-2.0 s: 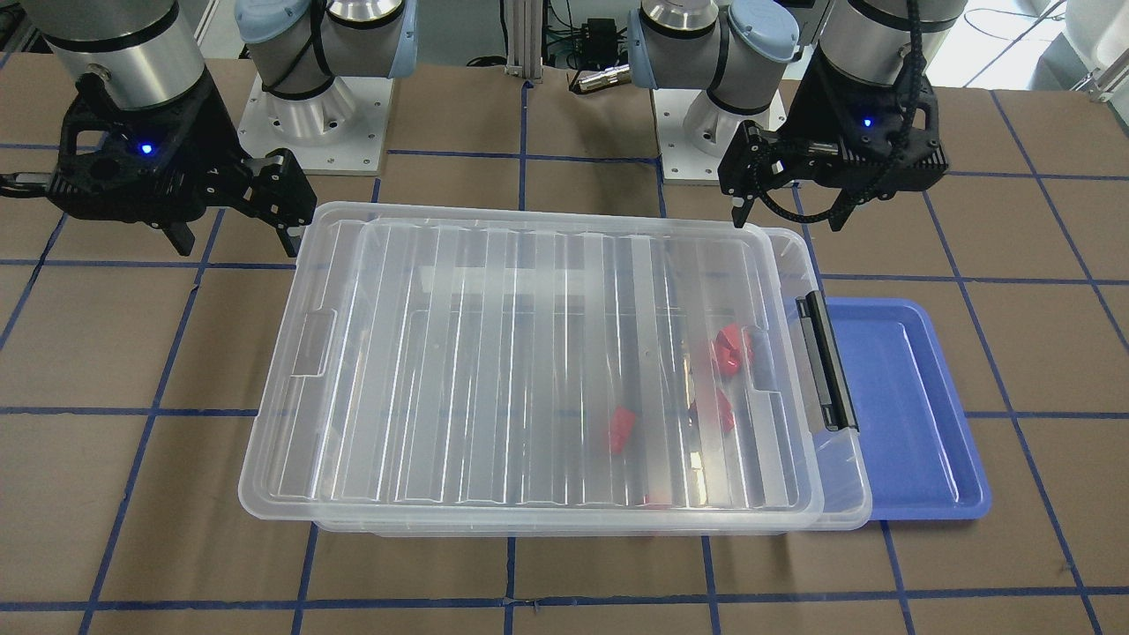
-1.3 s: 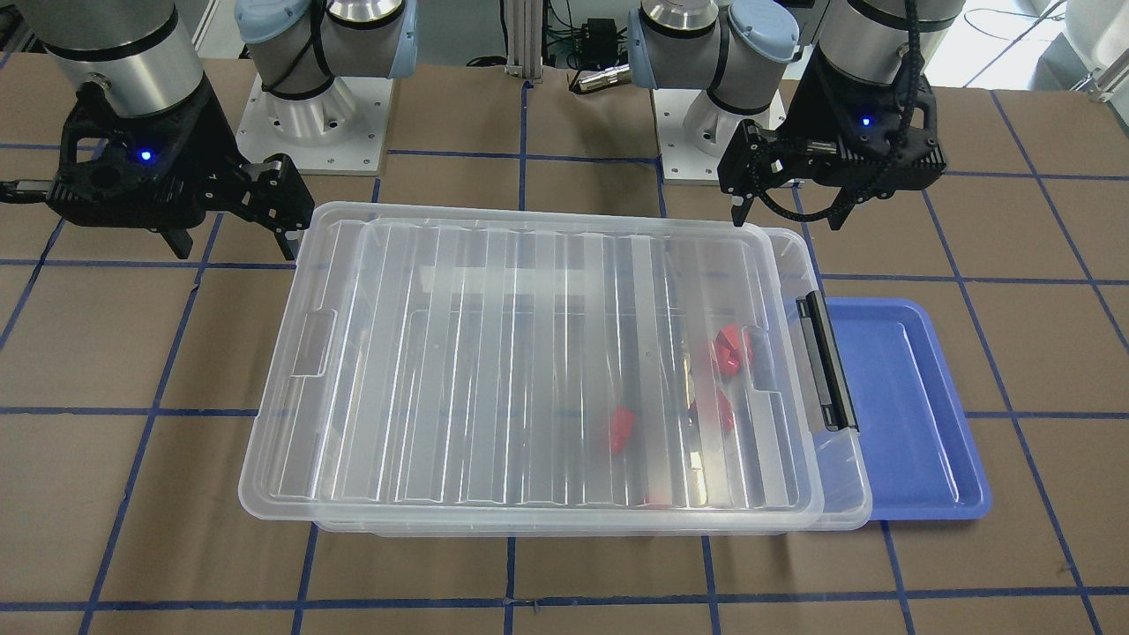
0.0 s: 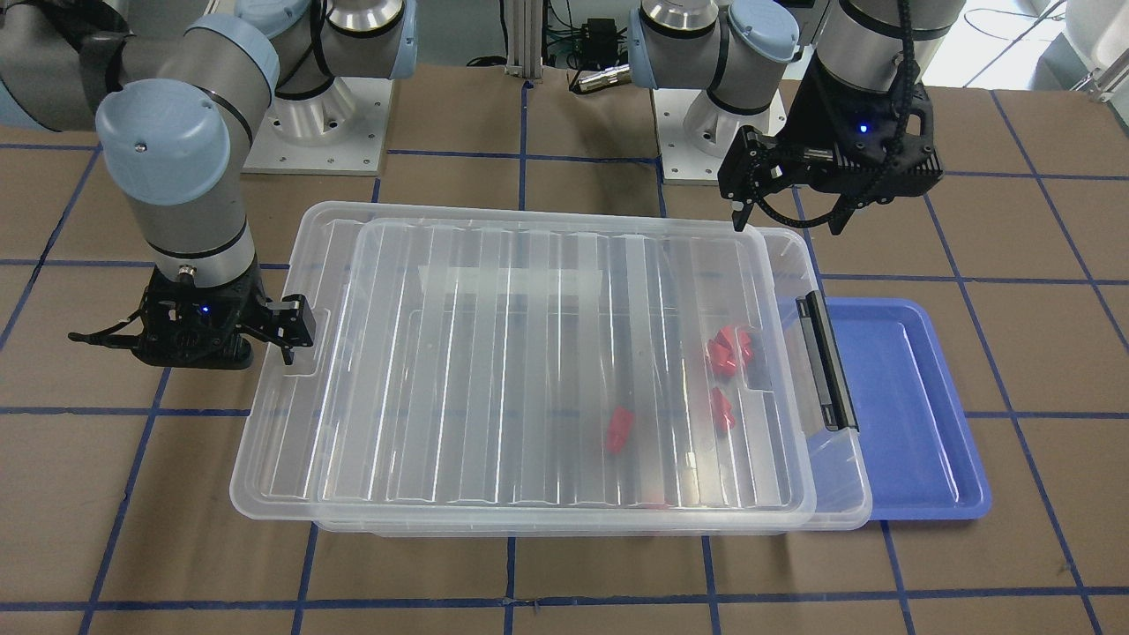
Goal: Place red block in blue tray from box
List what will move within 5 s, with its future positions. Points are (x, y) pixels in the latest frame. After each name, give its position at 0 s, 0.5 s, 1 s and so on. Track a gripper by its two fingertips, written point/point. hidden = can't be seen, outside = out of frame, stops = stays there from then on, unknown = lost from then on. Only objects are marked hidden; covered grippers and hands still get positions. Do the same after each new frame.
clear plastic box lid: (527, 362) (480, 361) (433, 360) (392, 360) stops
robot's left gripper: (793, 206)/(712, 206) (793, 207)/(713, 207) (788, 206)/(708, 207) (769, 217)/(693, 219) (743, 284)/(675, 290) (731, 316)/(669, 326) (725, 333)/(668, 352) (722, 354)/(667, 373) (719, 355)/(666, 374) (715, 362)/(664, 381) (705, 371)/(669, 383)
robot's right gripper: (284, 349)/(201, 348) (229, 351)/(141, 343) (156, 350)/(63, 339) (133, 349)/(37, 337) (210, 307)/(114, 306) (278, 252)/(185, 248) (282, 250)/(189, 245) stops

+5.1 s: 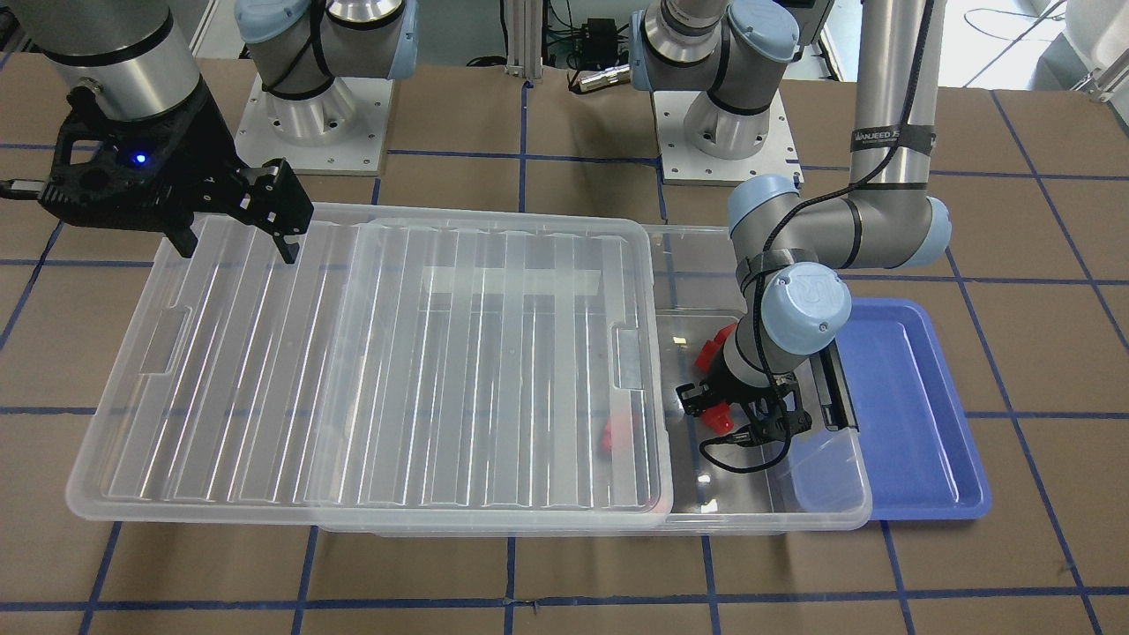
clear plastic box lid: (392, 360) (392, 360) (392, 360) (392, 360) (392, 360) (392, 360) (392, 360) (399, 360) (439, 362) (510, 363) (550, 363)
red block: (716, 415) (741, 409) (798, 393) (856, 377) (885, 395) (904, 418) (892, 420) stops
robot's left gripper: (703, 372)/(672, 382) (703, 376)/(684, 382) (731, 353)/(708, 360) (818, 328)/(792, 330) (880, 348)/(858, 346) (874, 370)/(854, 368) (876, 365)/(838, 362) (881, 305)/(821, 301) (804, 227)/(724, 226) (777, 210)/(696, 208) (774, 213)/(695, 211)
robot's right gripper: (287, 251)/(195, 248) (287, 251)/(195, 248) (286, 252)/(194, 249) (260, 259)/(167, 258) (148, 267)/(45, 261) (88, 282)/outside (84, 300)/outside (117, 317)/(35, 313) (170, 326)/(91, 320) (240, 327)/(164, 318) (289, 323)/(213, 318)

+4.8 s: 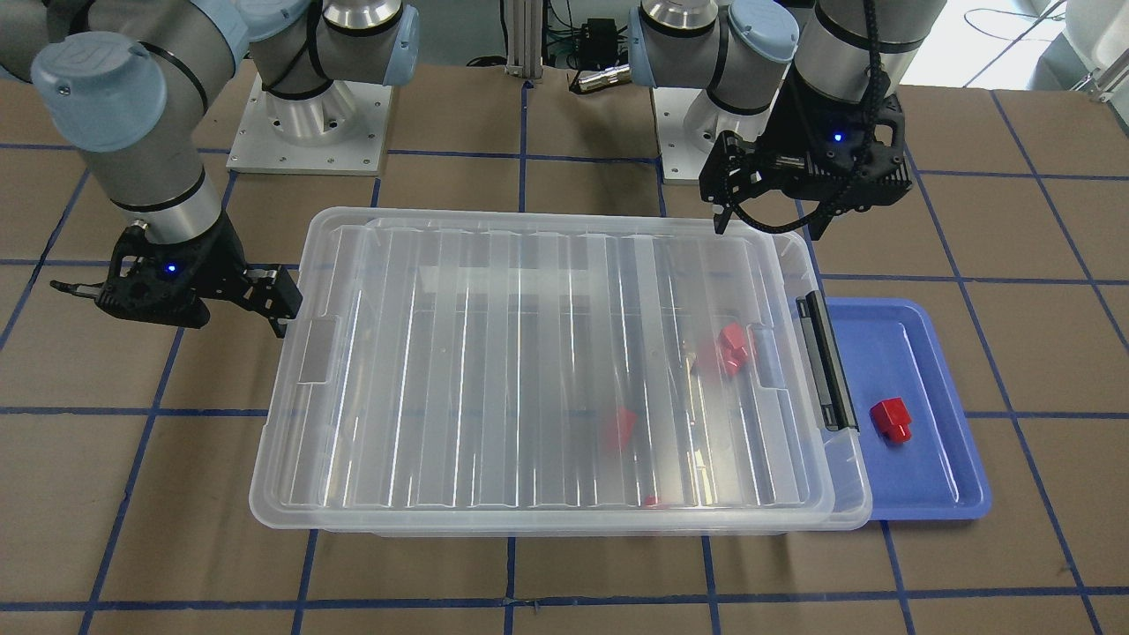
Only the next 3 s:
robot's right gripper: (275, 324)/(199, 317) (283, 324)/(206, 318) (259, 278)/(173, 272) (300, 235)/(210, 233) (298, 244)/(205, 241) (293, 250)/(200, 247) (292, 252)/(198, 248)

